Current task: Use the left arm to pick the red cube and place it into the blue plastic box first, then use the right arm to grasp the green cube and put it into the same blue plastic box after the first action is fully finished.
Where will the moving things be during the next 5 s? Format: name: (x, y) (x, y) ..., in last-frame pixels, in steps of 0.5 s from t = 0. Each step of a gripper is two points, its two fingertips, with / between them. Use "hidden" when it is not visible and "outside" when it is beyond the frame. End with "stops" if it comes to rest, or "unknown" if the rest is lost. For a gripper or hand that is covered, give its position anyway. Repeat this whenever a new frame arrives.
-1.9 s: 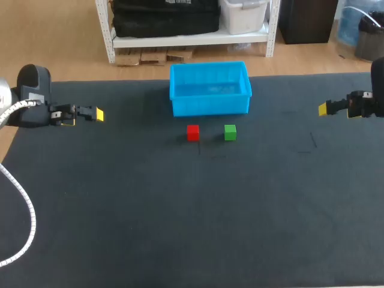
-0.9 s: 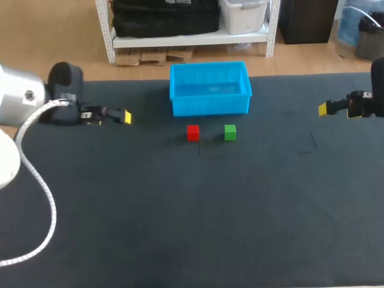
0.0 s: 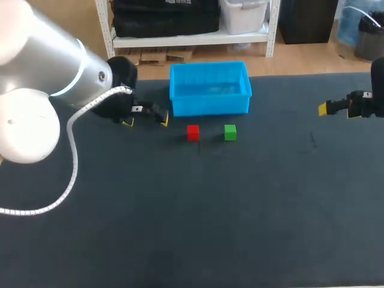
robot's left gripper: (132, 123)/(163, 123) (130, 122)/(164, 124) (146, 121)/(181, 121) (152, 114)/(188, 115) (160, 114)/(195, 115) (170, 117)/(203, 116) (171, 125)/(204, 124) (176, 128)/(207, 127) (176, 130)/(207, 129) (176, 131)/(207, 130) (181, 133)/(199, 133)

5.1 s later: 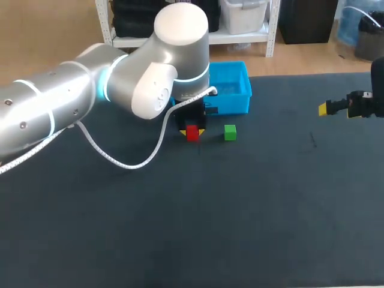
red cube: (193, 133) (193, 125) (191, 117) (184, 112) (179, 107) (183, 97) (188, 87) (190, 82) (190, 82) (190, 81) (189, 87)
robot's left gripper: (184, 133)/(197, 133) (186, 131)/(197, 130) (185, 116)/(196, 115) (181, 103)/(192, 103) (171, 109)/(183, 108) (172, 102)/(184, 102) (182, 88)/(194, 88) (186, 78)/(197, 78) (187, 76)/(197, 76) (184, 79)/(194, 79) (184, 81)/(194, 81)

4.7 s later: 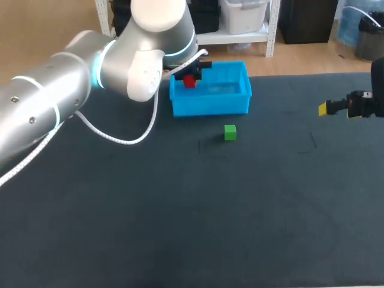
red cube: (190, 81) (188, 91) (187, 98) stops
robot's left gripper: (184, 81)/(194, 80) (183, 83)/(194, 83) (179, 84)/(200, 84) (174, 76)/(203, 79) (159, 80)/(189, 83) (138, 99)/(169, 105) (123, 117)/(155, 123) (116, 117)/(146, 124) (97, 131)/(122, 142) (89, 138)/(110, 150) (89, 138)/(110, 151)

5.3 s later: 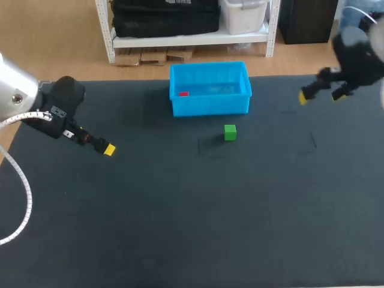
green cube: (230, 133) (230, 133) (230, 133) (230, 133) (230, 133) (230, 133) (230, 133) (230, 133) (230, 133) (230, 122) hidden
robot's right gripper: (302, 103)/(333, 99) (265, 106)/(298, 102) (251, 109)/(282, 105) (248, 111)/(280, 108) (230, 115)/(263, 113) (222, 119)/(254, 116) (219, 130)/(249, 127) (216, 135)/(246, 132) (220, 135)/(238, 132) (225, 130)/(235, 128) (221, 100)/(232, 96)

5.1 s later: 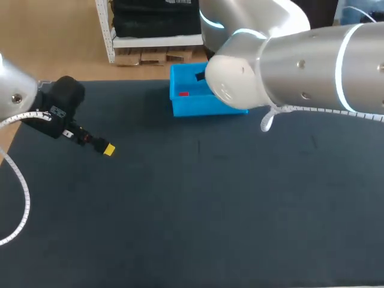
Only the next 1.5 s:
robot's right gripper: (221, 98)/(232, 94) (219, 95)/(230, 92) (220, 83)/(231, 81) (220, 76)/(230, 74)

